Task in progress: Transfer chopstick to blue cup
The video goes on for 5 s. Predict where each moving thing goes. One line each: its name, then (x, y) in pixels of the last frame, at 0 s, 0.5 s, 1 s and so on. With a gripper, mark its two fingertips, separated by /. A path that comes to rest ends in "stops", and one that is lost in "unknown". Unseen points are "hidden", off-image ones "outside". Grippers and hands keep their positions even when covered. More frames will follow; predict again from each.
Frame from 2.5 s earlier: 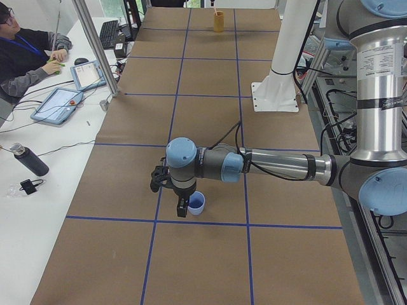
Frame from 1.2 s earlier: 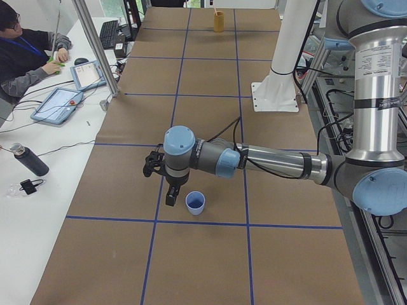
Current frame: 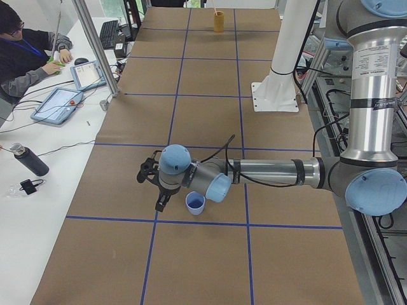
blue cup: (195, 203) (195, 203) (195, 203) (192, 191) (189, 166) (187, 125) (188, 90) (203, 83) (206, 84) (208, 85) (209, 87)
robot's left gripper: (162, 205)/(172, 185) (178, 219)/(185, 199) (185, 220)/(191, 202) (188, 207)/(189, 205) (178, 172)/(179, 171) (171, 121)/(171, 121) (188, 93)/(188, 92) (203, 86)/(203, 86) (206, 85)/(206, 85) (207, 87)/(207, 86) (209, 89)/(209, 89)

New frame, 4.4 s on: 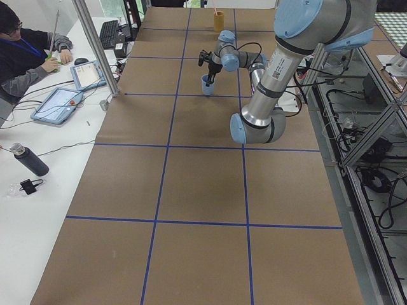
robot's left gripper: (207, 86)/(207, 86) (208, 89)/(209, 89) (208, 86)/(209, 81) (191, 89)/(196, 78) (163, 117)/(175, 106) (139, 149)/(156, 139) (136, 154)/(154, 144) stops
robot's right gripper: (205, 5)/(204, 0) (205, 5)/(204, 0) (205, 5)/(204, 0) (205, 4)/outside outside (215, 1)/outside (214, 2)/outside (212, 2)/outside (212, 3)/(213, 2) stops

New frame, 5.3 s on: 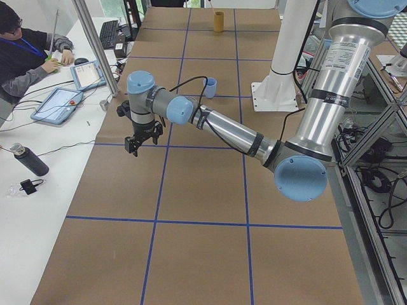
pink chopstick: (214, 11) (212, 6) hidden hidden hidden hidden (188, 13) (190, 28) (193, 45) (196, 58) (203, 65)
robot's left gripper: (136, 155)/(154, 144) (136, 156)/(154, 145) (137, 156)/(154, 145) (140, 163)/(156, 149) (153, 199)/(165, 180) (168, 221)/(177, 199) (170, 223)/(179, 201) stops
robot's right gripper: (209, 1)/(209, 1) outside outside outside outside outside outside (179, 8)/(180, 8) (186, 27)/(187, 26) (190, 40)/(191, 40) (196, 48)/(197, 47)

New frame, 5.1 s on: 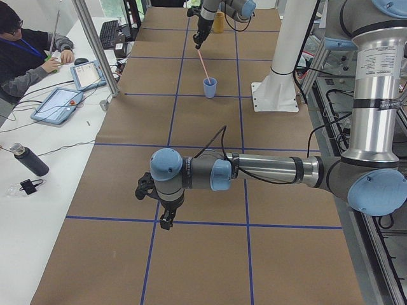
pink chopstick: (204, 67) (206, 73) (207, 78) stops
robot's left gripper: (170, 225)/(179, 202) (170, 225)/(179, 203) (170, 225)/(180, 203) (173, 227)/(180, 204) (173, 226)/(180, 202) (175, 223)/(182, 200) (176, 225)/(183, 202) stops
robot's right gripper: (197, 49)/(198, 49) (198, 54)/(199, 53) (194, 53)/(201, 48) (180, 35)/(187, 28) (176, 13)/(179, 6) (189, 1)/outside outside (214, 0)/outside (211, 3)/outside (209, 5)/outside (209, 5)/outside

